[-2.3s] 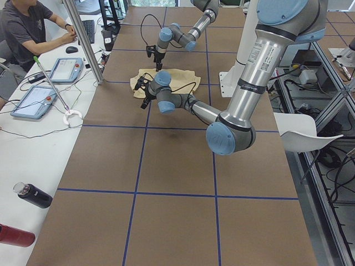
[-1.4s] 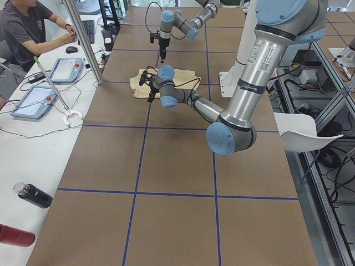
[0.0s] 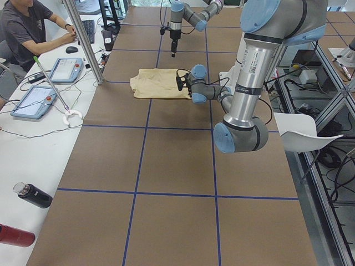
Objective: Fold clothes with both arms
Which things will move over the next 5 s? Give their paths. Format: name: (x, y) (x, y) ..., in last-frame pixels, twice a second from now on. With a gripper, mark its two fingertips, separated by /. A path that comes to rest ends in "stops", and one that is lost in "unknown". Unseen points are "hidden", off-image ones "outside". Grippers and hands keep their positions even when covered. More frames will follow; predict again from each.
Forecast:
robot's left gripper: (189, 94)/(186, 82) (190, 97)/(187, 85) (191, 99)/(188, 87) (191, 99)/(188, 88) (191, 99)/(189, 88) stops

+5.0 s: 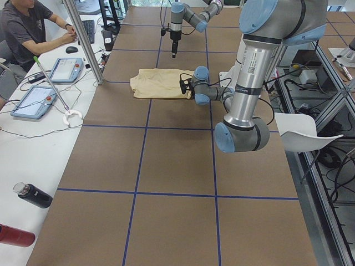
robot's left gripper: (192, 96)/(190, 90) (191, 96)/(190, 91) (191, 94)/(191, 94) (191, 89)/(191, 89) (192, 89)/(192, 89) (192, 93)/(191, 90) (194, 98)/(190, 87) (194, 99)/(191, 87) (193, 99)/(190, 88) stops
robot's right gripper: (174, 58)/(176, 54) (174, 58)/(176, 54) (174, 58)/(176, 54) (177, 60)/(179, 56) (184, 67)/(186, 63) (185, 69)/(187, 64) (184, 68)/(186, 63) stops

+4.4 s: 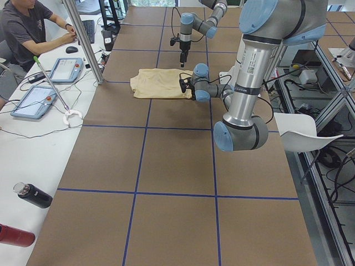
robot's left gripper: (192, 98)/(189, 88) (192, 97)/(189, 88) (191, 96)/(190, 91) (191, 93)/(191, 93) stops
robot's right gripper: (183, 67)/(185, 62) (182, 67)/(185, 62) (182, 67)/(185, 62) (182, 67)/(185, 62) (184, 69)/(187, 64) (188, 73)/(192, 67) (191, 75)/(197, 70) (191, 79)/(197, 73) stops

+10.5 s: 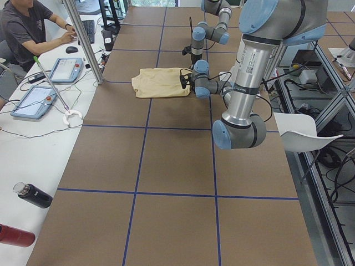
pale yellow shirt: (166, 83) (173, 83) (178, 83) (178, 84) (174, 84) (171, 85) (170, 85) (168, 85) stops
robot's left gripper: (191, 90)/(191, 89) (203, 84)/(203, 84) (210, 83)/(210, 83) (209, 81)/(208, 81) (194, 77)/(194, 77) (174, 77)/(174, 77) (165, 79)/(165, 79) (162, 82)/(162, 82) (160, 84)/(160, 83) (159, 85)/(159, 85) (159, 86)/(158, 82)
robot's right gripper: (195, 75)/(195, 74) (199, 72)/(199, 72) (208, 69)/(208, 69) (203, 66)/(203, 66) (191, 61)/(192, 61) (178, 60)/(178, 60) (166, 64)/(166, 64) (161, 65)/(161, 65) (158, 68)/(159, 68) (157, 70)/(157, 70) (155, 70)/(157, 69)

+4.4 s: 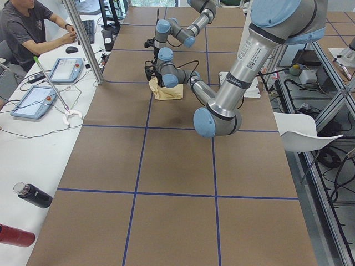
robot's left gripper: (159, 85)/(159, 85) (159, 85)/(159, 83) (157, 88)/(153, 77) (154, 94)/(151, 82) (154, 98)/(152, 85) (154, 99)/(152, 86) (154, 101)/(152, 88) stops
robot's right gripper: (157, 70)/(157, 70) (156, 70)/(157, 70) (151, 68)/(157, 64) (160, 74)/(165, 69) (169, 82)/(171, 75) (164, 86)/(164, 78) (151, 85)/(153, 77) (144, 84)/(146, 76) (144, 83)/(145, 75) (148, 81)/(149, 74) (147, 79)/(148, 72)

